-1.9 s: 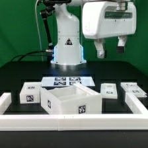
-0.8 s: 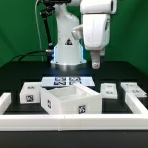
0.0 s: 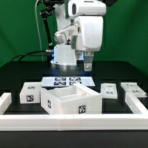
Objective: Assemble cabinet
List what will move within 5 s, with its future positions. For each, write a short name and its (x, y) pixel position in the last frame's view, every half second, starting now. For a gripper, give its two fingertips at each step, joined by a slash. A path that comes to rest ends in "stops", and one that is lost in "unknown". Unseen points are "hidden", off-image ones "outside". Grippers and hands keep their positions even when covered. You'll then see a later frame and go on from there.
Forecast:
gripper: (87, 71)/(79, 67) (89, 74)/(78, 72) (85, 77)/(70, 73) (85, 79)/(69, 74) (74, 83)/(60, 77) (70, 86)/(57, 79) (71, 90)/(59, 82) (71, 97)/(60, 88) (69, 95)/(61, 89) (65, 92)/(65, 92) (65, 92)/(65, 92)

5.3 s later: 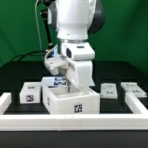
white cabinet body: (71, 100) (93, 101) (107, 102) (113, 102) stops
gripper: (75, 92)/(74, 92) (95, 93)/(95, 93) (110, 95)/(110, 95) (117, 97)/(116, 96) (117, 98)/(115, 95) (118, 93)/(112, 85) (125, 78)/(119, 72) (134, 78)/(128, 73) (133, 81)/(127, 75) (135, 89)/(129, 81) (135, 90)/(130, 84)

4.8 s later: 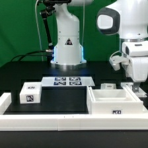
white cabinet door: (134, 90) (134, 90) (134, 90) (126, 86) (117, 82) (112, 79) (114, 81) (113, 82) (113, 82) (112, 82) (111, 82)
gripper: (136, 91)/(130, 83) (133, 89)/(131, 85) (132, 88)/(131, 87) (128, 81)/(128, 80) (112, 76)/(112, 75) (110, 77)/(109, 76) (111, 79)/(111, 78) (111, 79)/(111, 79) (111, 79)/(110, 79) (109, 79)/(109, 78) (109, 79)/(109, 78)

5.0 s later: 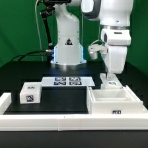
white cabinet door: (111, 82) (111, 81) (113, 80) (115, 82) (114, 82) (117, 87) (118, 90) (120, 92) (123, 94) stops
gripper: (109, 79)/(109, 78) (109, 78)/(109, 77) (111, 78)/(110, 77) (112, 79)/(112, 78) (112, 79)/(112, 79) (114, 85)/(114, 84) (115, 87)/(115, 86) (117, 89)/(116, 88) (119, 93)/(119, 92) (119, 93)/(119, 92) (120, 92)/(118, 88)

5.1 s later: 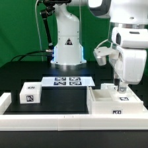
white cabinet door: (109, 91) (109, 91) (109, 91) (109, 91) (109, 91) (109, 91) (109, 91) (109, 91) (108, 90) (105, 84) (101, 80)
gripper: (121, 91)/(117, 85) (113, 75)/(110, 68) (109, 72)/(108, 65) (103, 78)/(104, 71) (107, 81)/(107, 74) (108, 87)/(108, 78) (109, 91)/(109, 82) (109, 88)/(109, 84) (108, 87)/(108, 86) (105, 79)/(105, 79) (99, 75)/(99, 74)

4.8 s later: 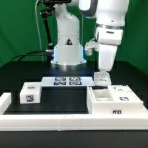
white cabinet door: (102, 79) (98, 81) (98, 81) (99, 82) (98, 83) (99, 84) (99, 84) (100, 88) (101, 90) (102, 92) (103, 94)
gripper: (102, 75)/(102, 74) (97, 77)/(97, 76) (98, 77)/(98, 76) (98, 78)/(98, 78) (97, 79)/(97, 78) (98, 80)/(97, 80) (97, 80)/(97, 80) (99, 84)/(98, 83) (99, 85)/(99, 84) (101, 89)/(100, 88) (101, 90)/(101, 89)

